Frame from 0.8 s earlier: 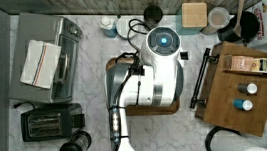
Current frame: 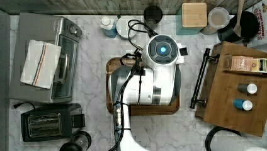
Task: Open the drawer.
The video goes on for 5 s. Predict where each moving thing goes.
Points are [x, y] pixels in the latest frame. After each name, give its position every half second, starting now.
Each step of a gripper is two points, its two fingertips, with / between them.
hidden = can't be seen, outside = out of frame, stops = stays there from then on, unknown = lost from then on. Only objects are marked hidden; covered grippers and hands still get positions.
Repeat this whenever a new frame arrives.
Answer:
gripper: [159, 67]/[143, 55] [175, 64]/[157, 56] [202, 71]/[184, 63] [213, 77]/[196, 68] [205, 75]/[188, 68] [208, 76]/[190, 69] [212, 78]/[196, 69] [207, 75]/[191, 66] [203, 76]/[187, 70] [202, 78]/[186, 72] [198, 81]/[183, 74]

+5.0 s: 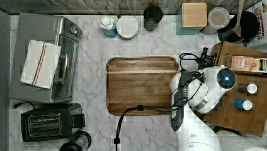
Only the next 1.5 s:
wooden drawer with black handle: [229, 86] [212, 82] [193, 77] [191, 76]
gripper: [198, 81]/[183, 74] [185, 78]/[172, 69] [161, 71]/[147, 63] [159, 70]/[145, 62]

